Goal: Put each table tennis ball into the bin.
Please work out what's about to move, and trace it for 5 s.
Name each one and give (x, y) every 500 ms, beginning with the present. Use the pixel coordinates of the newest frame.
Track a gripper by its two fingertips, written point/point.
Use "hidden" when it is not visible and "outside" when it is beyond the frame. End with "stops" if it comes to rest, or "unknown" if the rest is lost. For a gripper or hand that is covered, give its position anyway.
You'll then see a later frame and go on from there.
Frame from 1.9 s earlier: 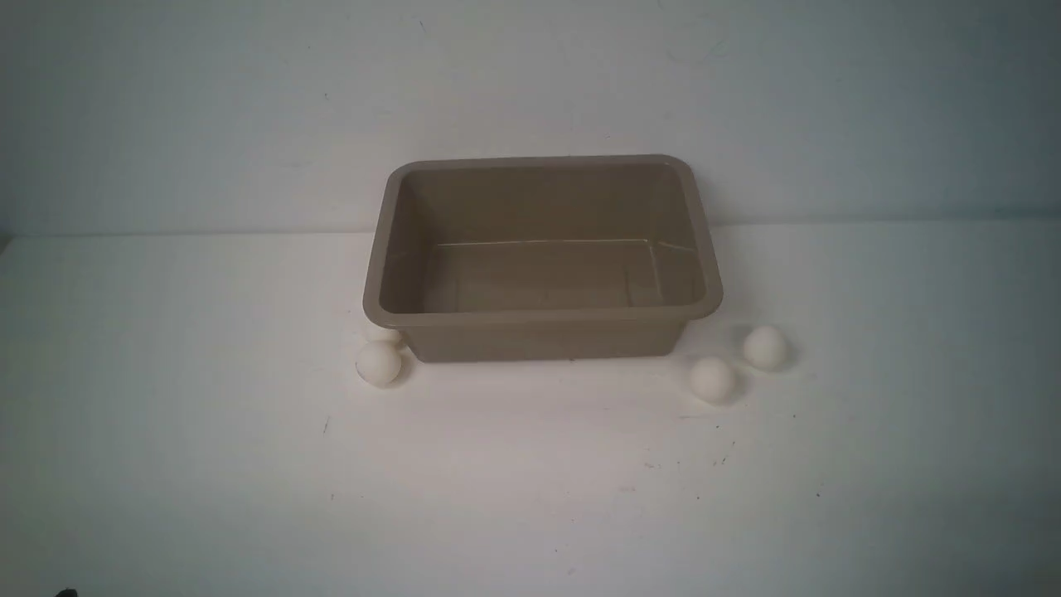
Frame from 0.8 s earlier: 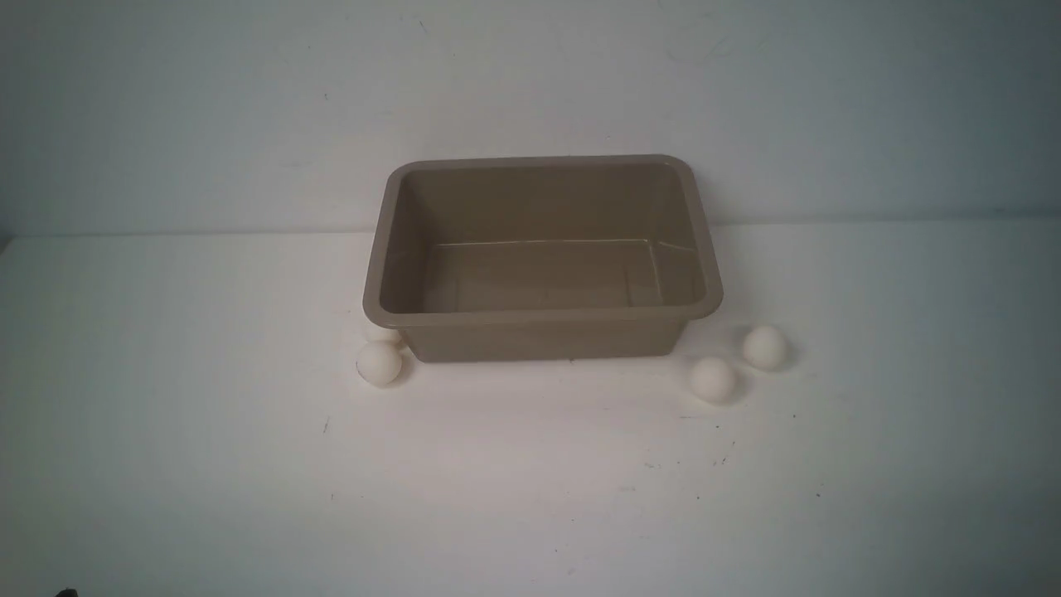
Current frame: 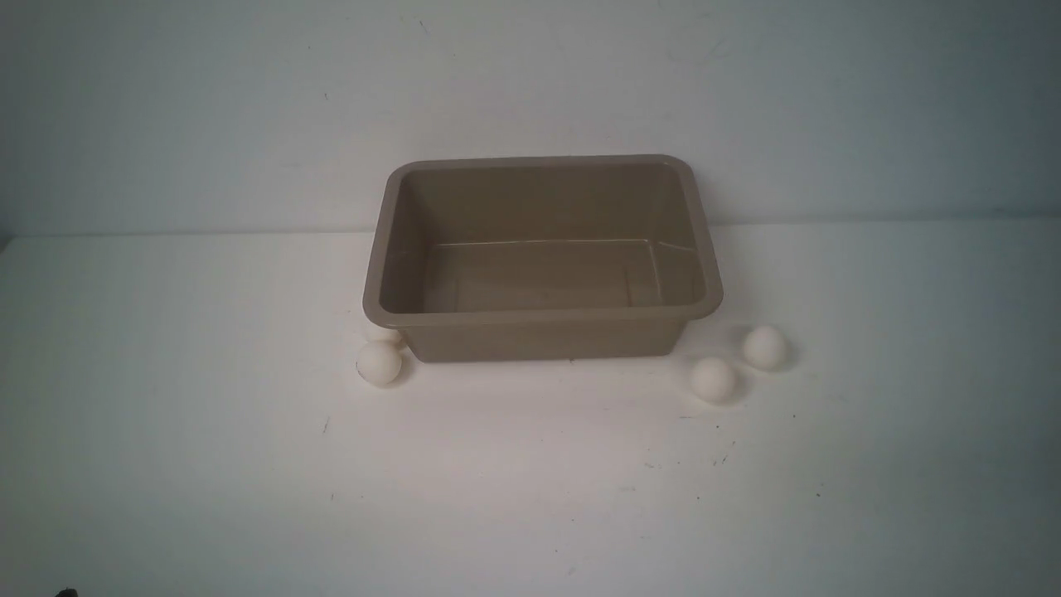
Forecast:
white table tennis ball: (764, 347) (764, 347) (764, 347) (764, 347) (764, 347) (764, 347) (764, 347) (764, 347) (765, 329) (766, 284) (767, 239)
robot's left gripper: outside outside outside (8, 554)/(61, 536) outside outside/(38, 414) outside/(41, 358) stops
robot's right gripper: outside outside outside outside outside (1039, 342)/outside (820, 303)/(860, 270) (771, 322)/(808, 296) (746, 331)/(780, 308) (753, 358)/(786, 336) (768, 341)/(793, 323)

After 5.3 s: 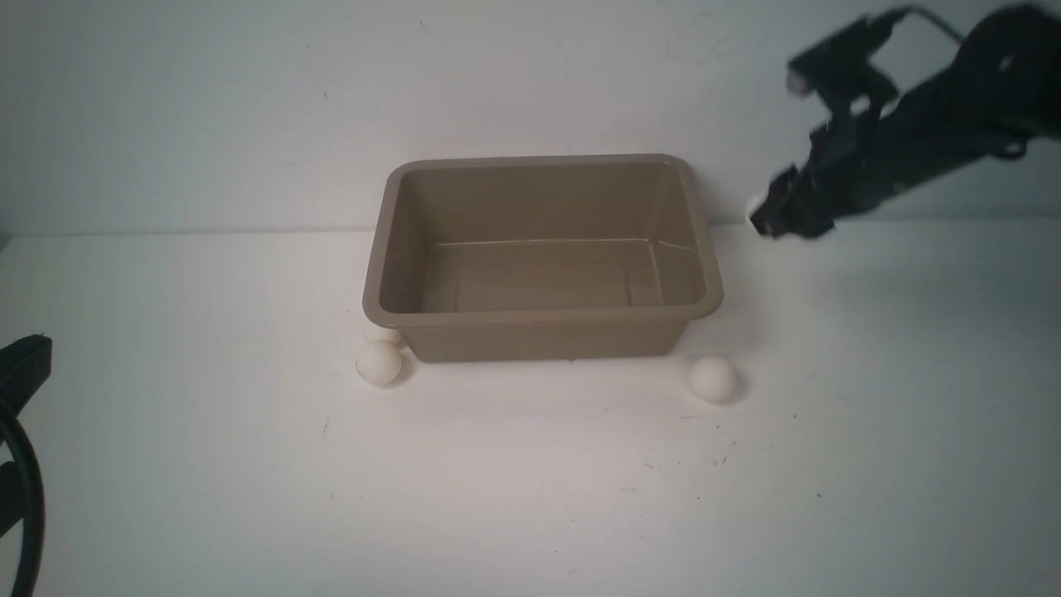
white table tennis ball: (768, 212) (650, 179) (642, 259) (643, 259) (643, 259) (643, 259) (643, 259) (643, 259) (643, 259) (639, 268) (635, 279)
white table tennis ball: (713, 378) (713, 378) (713, 378) (713, 378) (713, 378) (713, 378) (713, 378) hidden (718, 363) (720, 295) (723, 211)
white table tennis ball: (383, 328) (383, 328) (383, 328) (383, 328) (383, 328) (383, 328) (383, 328) (383, 328) (383, 328) (355, 329) (320, 330)
robot's left gripper: outside/(39, 354) outside/(56, 376) outside/(62, 389) outside/(68, 390) outside/(75, 385) stops
robot's right gripper: (764, 228)/(792, 208) (644, 185)/(666, 167) (640, 175)/(679, 149) (762, 41)/(817, 4) (824, 176)/(887, 147) (763, 376)/(813, 347) (719, 406)/(765, 374) (697, 379)/(743, 352) (704, 391)/(733, 372) (742, 273)/(776, 244) (711, 238)/(743, 208)

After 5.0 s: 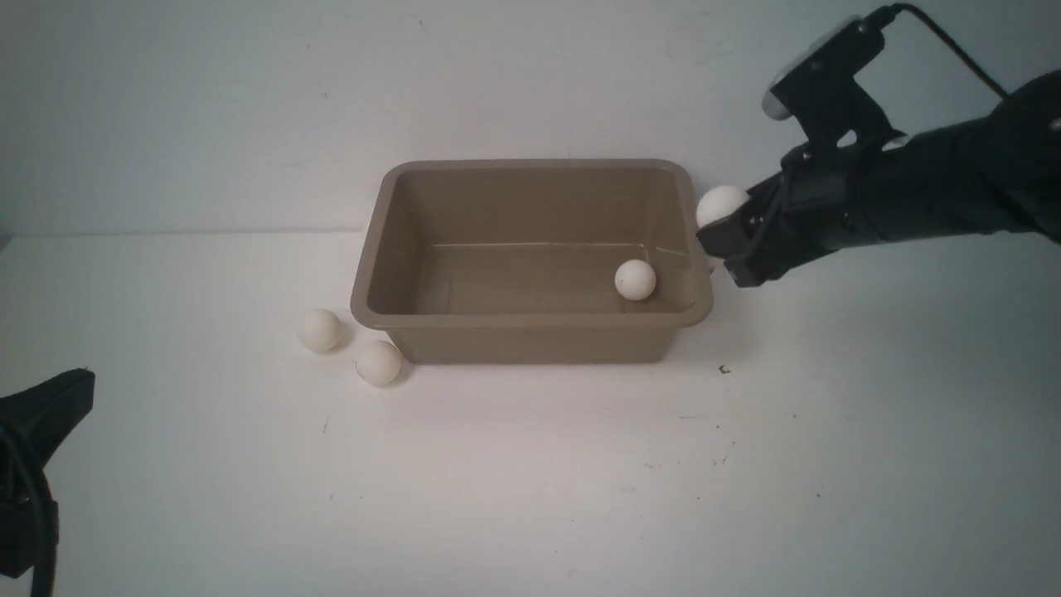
white table tennis ball: (723, 211) (645, 230) (538, 255) (436, 268) (431, 284) (428, 303) (425, 308) (427, 304) (432, 298) stops
white table tennis ball: (320, 330) (311, 332) (314, 331) (330, 329) (351, 326) (369, 324) stops
robot's left gripper: (1, 361)/(82, 389) outside/(80, 387) outside/(80, 387) outside/(80, 387) (11, 372)/(89, 407) (16, 382)/(93, 417) (16, 382)/(93, 417) (19, 388)/(96, 423) (19, 389)/(95, 424) (24, 398)/(99, 434) (29, 405)/(103, 442)
robot's right gripper: (711, 238)/(743, 208) (602, 223)/(625, 199) (617, 164)/(660, 131) (754, 192)/(788, 160) (744, 253)/(766, 213) (718, 265)/(734, 217) (697, 289)/(709, 247) (708, 244)/(708, 242) (723, 222)/(724, 221) (706, 263)/(720, 222) (698, 274)/(712, 229)

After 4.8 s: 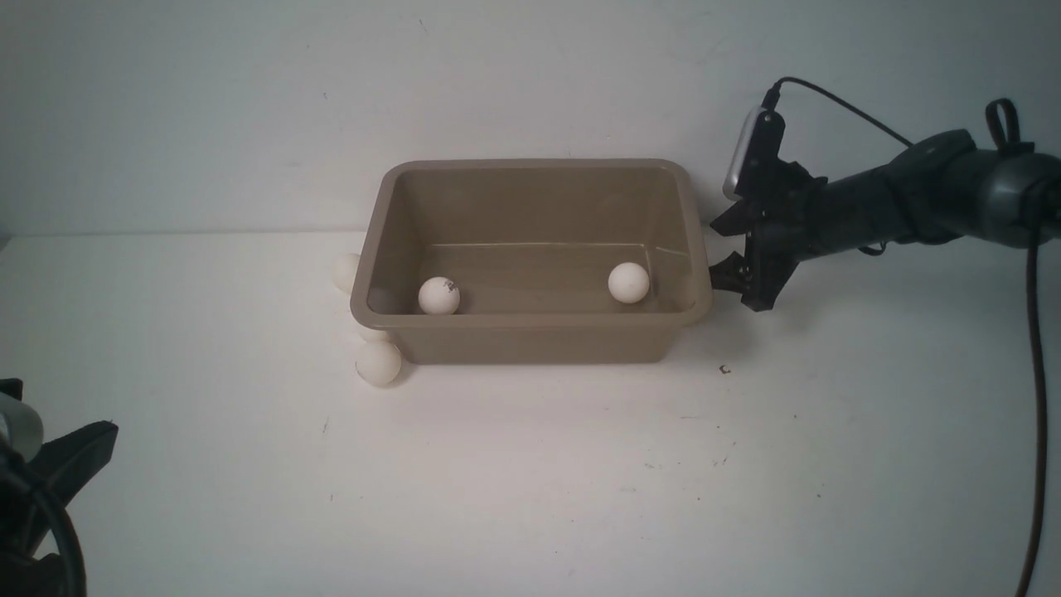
white table tennis ball: (693, 264) (693, 264) (709, 269) (748, 256) (736, 180) (626, 195) (575, 256) (557, 286) (534, 272) (523, 268) (529, 276)
robot's left gripper: (28, 404)/(102, 441) (29, 406)/(103, 442) (32, 412)/(105, 449) (33, 413)/(106, 450) (33, 413)/(106, 450) (35, 413)/(108, 450) (43, 411)/(115, 446) (46, 390)/(120, 425) (34, 326)/(112, 361) (188, 326)/(258, 381) (271, 322)/(327, 365)
robot's right gripper: (703, 275)/(716, 230) (690, 272)/(704, 227) (699, 299)/(711, 262) (739, 295)/(751, 266) (728, 182)/(743, 150) (569, 200)/(583, 166) (566, 168)/(597, 119) (826, 17)/outside outside outside outside

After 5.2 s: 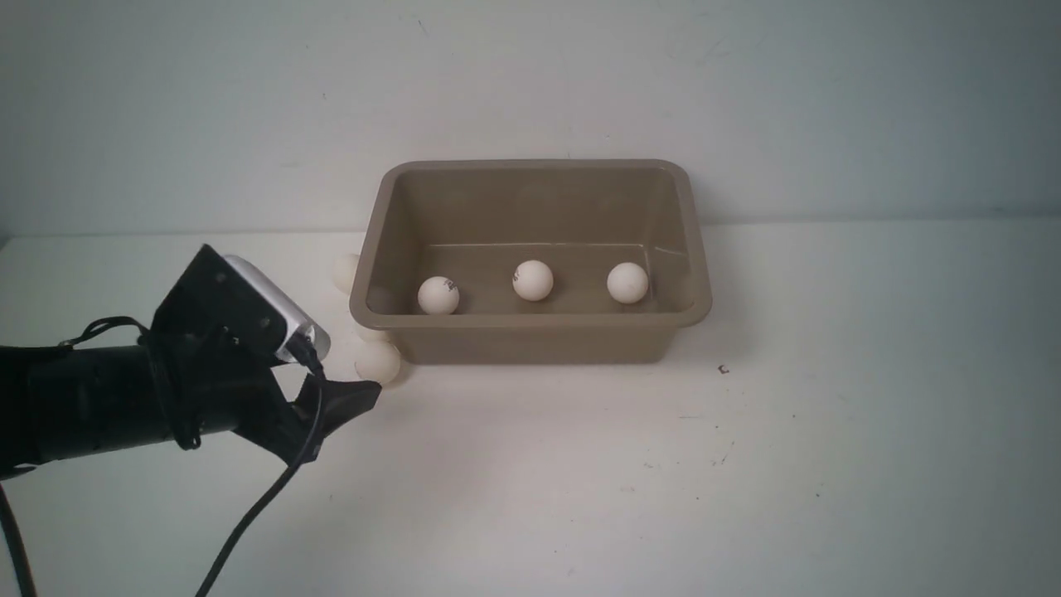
tan plastic bin: (532, 262) (532, 262) (532, 262) (532, 262) (532, 262) (538, 261) (554, 257) (565, 264) stops
white table tennis ball: (628, 282) (628, 282) (628, 282) (628, 282) (628, 282) (634, 280) (647, 277) stops
white table tennis ball: (438, 295) (438, 295) (438, 295) (438, 295) (438, 295) (443, 294) (458, 292) (462, 305) (464, 309) (464, 305) hidden
white table tennis ball: (532, 280) (538, 275) (540, 274) (540, 274) (540, 274) (543, 274) (550, 274) (574, 287) (579, 295) (567, 301) (550, 303)
white table tennis ball: (378, 363) (378, 363) (378, 363) (378, 363) (379, 363) (380, 352) (376, 323) (347, 330) (383, 261) (444, 244) (529, 248)
robot's left gripper: (323, 345)/(368, 390) (278, 317)/(320, 350) (329, 362)/(364, 395) (342, 335)/(380, 372) (356, 352)/(391, 384) (364, 358)/(385, 376) (363, 325)/(385, 342) (330, 325)/(354, 344) (365, 231)/(388, 256) (416, 230)/(441, 259) (338, 174)/(376, 200)

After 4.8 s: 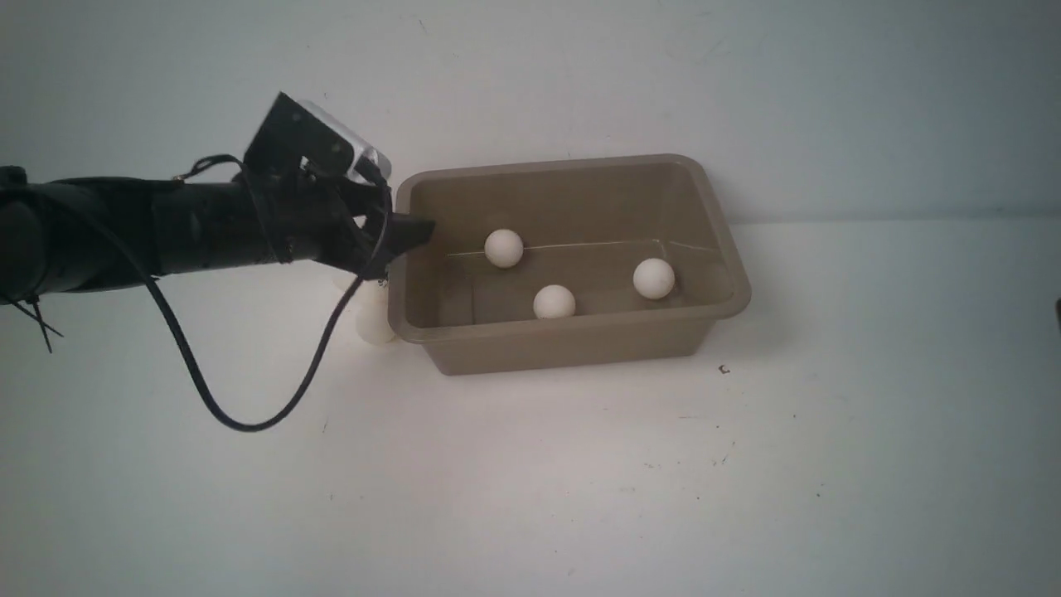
white table tennis ball: hidden (540, 333) (546, 332) (534, 332) (516, 333) (520, 332) (529, 332) stops
white table tennis ball: (504, 247) (567, 250) (612, 243) (646, 241) stops
white table tennis ball: (375, 323) (375, 323) (375, 323) (375, 323) (373, 313) (366, 264) (396, 195) (483, 265) (497, 308) (528, 276) (555, 254)
white table tennis ball: (353, 274) (353, 274) (353, 273) (352, 272) (345, 265) hidden (335, 262) hidden (333, 262) stops
robot's left gripper: (391, 197)/(426, 224) (323, 218)/(353, 253) (357, 297)/(378, 333) (358, 297)/(383, 327) (363, 296)/(381, 315) (359, 277)/(379, 296) (373, 171)/(393, 195) (468, 236)/(483, 265) (378, 163)/(407, 195) (321, 217)/(343, 249) (346, 267)/(369, 298)
robot's right gripper: outside outside outside outside (1059, 325)/outside (1049, 321)/outside (1048, 321)/outside (1037, 321)/outside (1031, 325)/outside stops

